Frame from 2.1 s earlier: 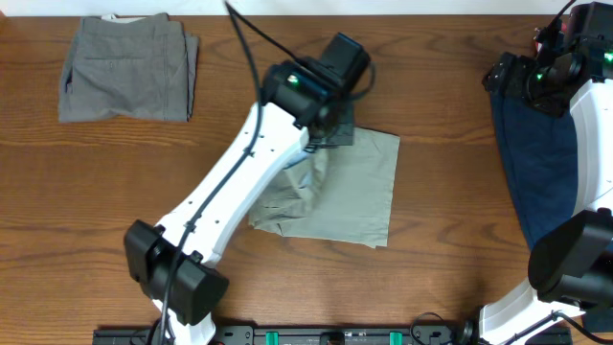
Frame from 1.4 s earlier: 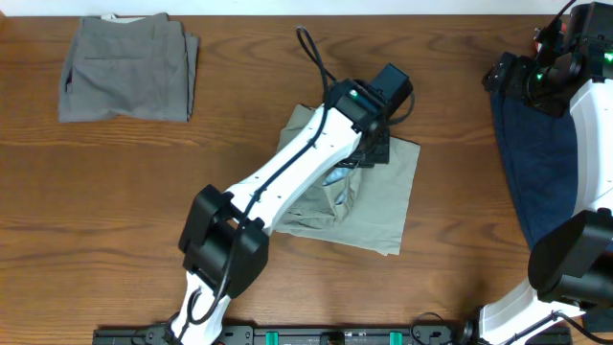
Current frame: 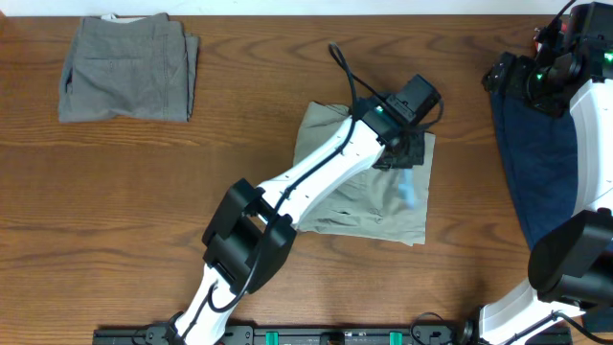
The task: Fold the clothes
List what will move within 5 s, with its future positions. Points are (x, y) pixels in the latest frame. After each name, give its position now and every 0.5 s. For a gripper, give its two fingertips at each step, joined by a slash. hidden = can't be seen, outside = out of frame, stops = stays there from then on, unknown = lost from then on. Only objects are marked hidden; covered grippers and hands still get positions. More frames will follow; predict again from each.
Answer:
khaki shorts: (364, 174) (364, 174) (364, 174) (369, 181) (373, 184) stops
robot's left gripper: (405, 160)/(409, 160) (398, 172)/(403, 173) (398, 197)/(402, 198) (416, 218)/(420, 219) (434, 179)/(438, 181) (422, 130)/(431, 132) (419, 143)/(431, 145) (415, 162)/(432, 165) (356, 150)/(403, 160) (276, 152)/(317, 153) (295, 176)/(326, 174)

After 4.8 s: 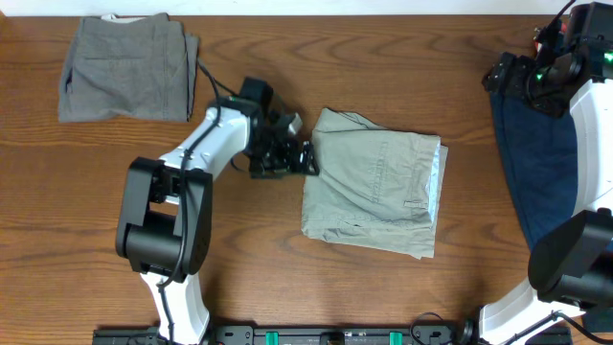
khaki shorts: (374, 184) (374, 184) (372, 185) (302, 138) (233, 94) (180, 68) (168, 65) (157, 64) (147, 64) (136, 67) (129, 72)
robot's left gripper: (285, 175)/(319, 174) (312, 177)/(342, 174) (318, 181)/(318, 181) (265, 136)/(266, 136) (191, 62)/(192, 62) (146, 46)/(147, 46) (132, 32)/(134, 32) (124, 24)/(125, 24) (109, 27)/(111, 27) (71, 41)/(89, 38) (57, 59)/(106, 52)

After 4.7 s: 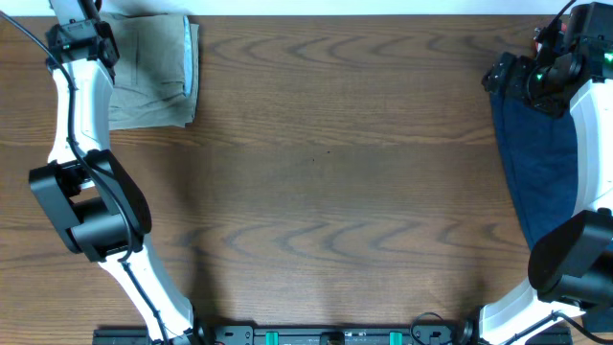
robot's left gripper: (60, 46)/(91, 40) (76, 75)/(124, 69) (120, 88)/(170, 74) (174, 158)/(226, 154) (201, 204)/(247, 195) (201, 202)/(248, 198) (203, 190)/(247, 195) (185, 193)/(230, 194) (178, 194)/(223, 193) stops

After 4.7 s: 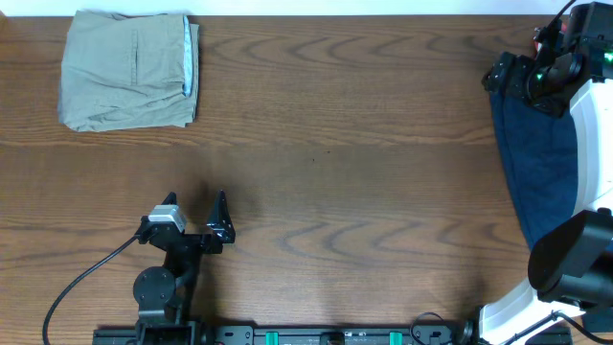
robot's right gripper: (485, 78)/(530, 96) (483, 78)/(528, 95) (450, 61)/(503, 68) (424, 121)/(481, 113) (422, 193)/(472, 183) (443, 192)/(494, 189) (459, 188)/(510, 193) stops

